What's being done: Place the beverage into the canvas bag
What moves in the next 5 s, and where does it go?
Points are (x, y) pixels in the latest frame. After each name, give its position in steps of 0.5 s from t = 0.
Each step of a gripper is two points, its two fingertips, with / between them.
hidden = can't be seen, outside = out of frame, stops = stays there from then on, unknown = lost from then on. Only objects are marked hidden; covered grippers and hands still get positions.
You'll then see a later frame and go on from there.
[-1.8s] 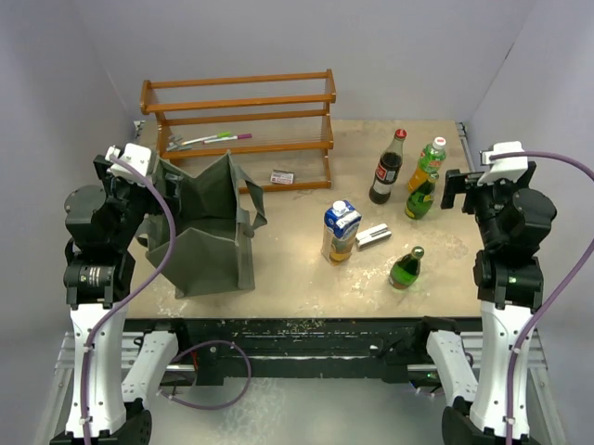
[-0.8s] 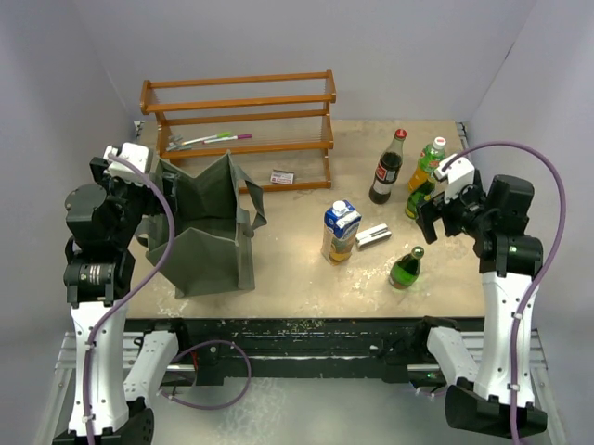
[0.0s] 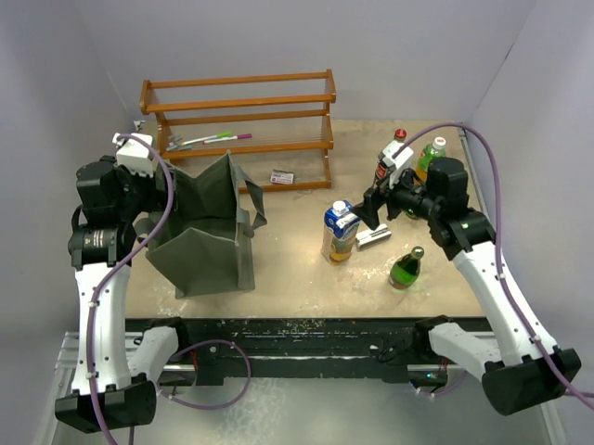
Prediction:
olive canvas bag: (202, 227) (202, 227) (202, 227) (203, 227) (212, 228) (243, 228) (246, 231) (247, 231) (248, 235) (255, 229) (263, 221)
blue and orange juice carton: (341, 232) (341, 232) (341, 232) (342, 232) (344, 221) (332, 178) (313, 163) (302, 157) (269, 181) (273, 183) (284, 179)
robot's left gripper: (136, 179)/(175, 186) (138, 179)/(176, 186) (141, 173)/(179, 182) (146, 180)/(175, 187) (190, 188)/(191, 188) (237, 182)/(238, 182) (250, 181)/(251, 182) (247, 178)/(253, 180) (233, 175)/(250, 182) (220, 175)/(230, 181) (230, 186)/(230, 186)
robot's right gripper: (352, 208)/(375, 183) (333, 216)/(356, 191) (327, 221)/(347, 200) (330, 224)/(343, 210) (334, 215)/(346, 200) (330, 173)/(341, 150) (303, 152)/(312, 132) (302, 144)/(311, 121) (252, 171)/(258, 151) (262, 169)/(273, 150) (269, 166)/(282, 148)

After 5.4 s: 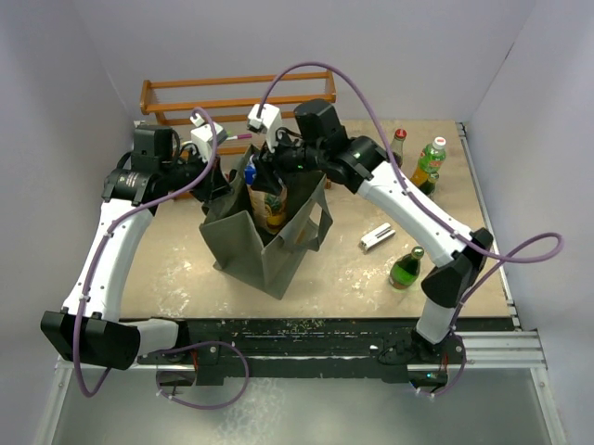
robot's left gripper: (234, 189)/(234, 189) (234, 190)/(234, 190) (234, 190)/(234, 190) (234, 191)/(234, 191) (234, 191)/(235, 192) (232, 189)/(238, 194) (230, 188)/(242, 195) (224, 174)/(244, 188) (219, 171)/(241, 188) stops
robot's right gripper: (252, 183)/(261, 165) (246, 189)/(253, 170) (256, 201)/(262, 184) (257, 200)/(262, 182) (258, 199)/(264, 179) (252, 175)/(263, 143) (256, 160)/(271, 125) (318, 143)/(346, 110) (386, 124)/(423, 112) (387, 138)/(418, 131) (388, 138)/(404, 133)

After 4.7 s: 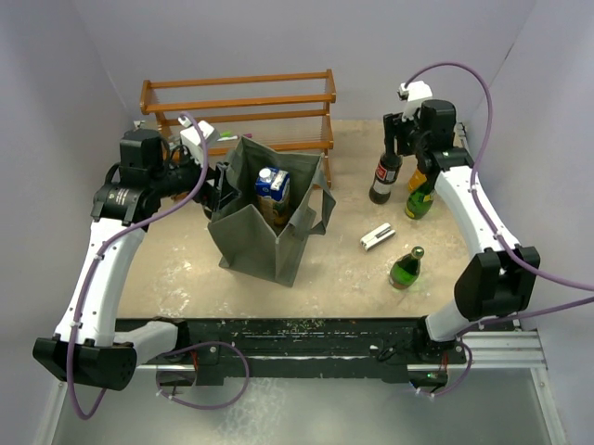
cola bottle with red cap: (388, 169) (388, 169) (393, 176) (370, 147) (357, 156) (313, 140) (296, 136) (282, 145) (287, 155) (293, 171) (293, 184)
robot's right gripper: (386, 140)/(411, 134) (391, 136)/(399, 134) (391, 142)/(400, 139) (370, 105)/(380, 98) (339, 93)/(347, 84) (298, 79)/(306, 70) (275, 78)/(282, 68) (259, 95)/(266, 87) (267, 106)/(273, 97) (270, 127)/(276, 119) (282, 159)/(287, 151)

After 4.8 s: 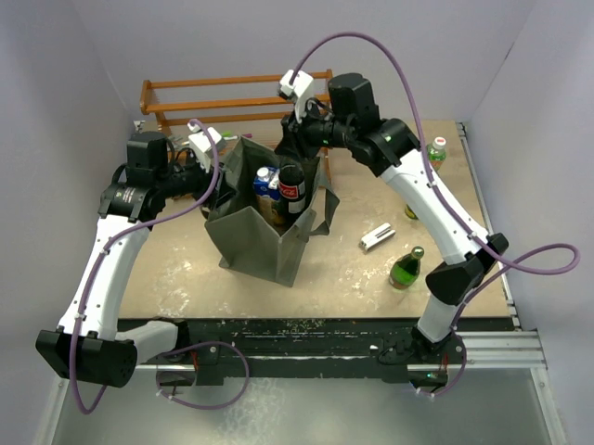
robot's left gripper: (226, 178)/(238, 191) (227, 181)/(237, 192) (228, 184)/(237, 194) (229, 186)/(238, 196) (228, 185)/(238, 196) (226, 183)/(240, 198) (216, 175)/(237, 194) stops
robot's right gripper: (276, 148)/(282, 140) (285, 167)/(289, 159) (286, 176)/(290, 168) (286, 175)/(290, 166) (287, 167)/(298, 148) (298, 153)/(314, 126) (400, 143)/(432, 129) (421, 154)/(451, 150) (427, 142)/(454, 140) (427, 146)/(445, 144) (429, 144)/(438, 143)

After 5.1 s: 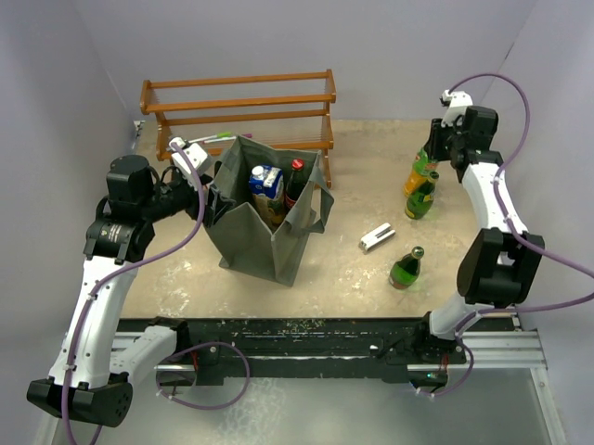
orange drink bottle with green label: (422, 170) (393, 158) (378, 138) (331, 132) (278, 163) (257, 188) (257, 211) (258, 216) (262, 220) stops
robot's left gripper: (213, 178)/(234, 200) (210, 177)/(232, 198) (204, 177)/(229, 194) (220, 173)/(235, 200) (234, 202)/(238, 222) (238, 232)/(238, 232) (238, 239)/(237, 240) (239, 237)/(239, 238) (241, 236)/(240, 236) (241, 232)/(241, 234) (241, 230)/(241, 233)
robot's right gripper: (427, 146)/(436, 145) (399, 137)/(409, 133) (389, 116)/(399, 107) (328, 95)/(334, 84) (269, 126)/(273, 117) (243, 154)/(245, 145) (236, 185)/(238, 177) (240, 200)/(242, 190) (245, 213)/(245, 204) (248, 214)/(248, 198) (249, 206)/(252, 176)

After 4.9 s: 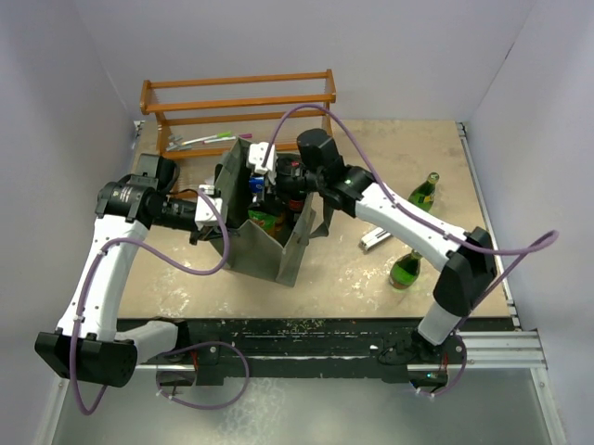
green glass bottle: (421, 197) (421, 197) (421, 197) (421, 197) (421, 197) (421, 197) (421, 202) (410, 201) (388, 181) (366, 171) (317, 165)
robot's right gripper: (249, 207)/(251, 177) (272, 195)/(279, 158) (361, 182)/(385, 156) (408, 186)/(439, 174) (420, 190)/(448, 183) (424, 181)/(438, 178) (425, 182)/(434, 180) (404, 183)/(413, 179) (387, 159)/(396, 152) (370, 139)/(378, 129) (306, 139)/(311, 127)

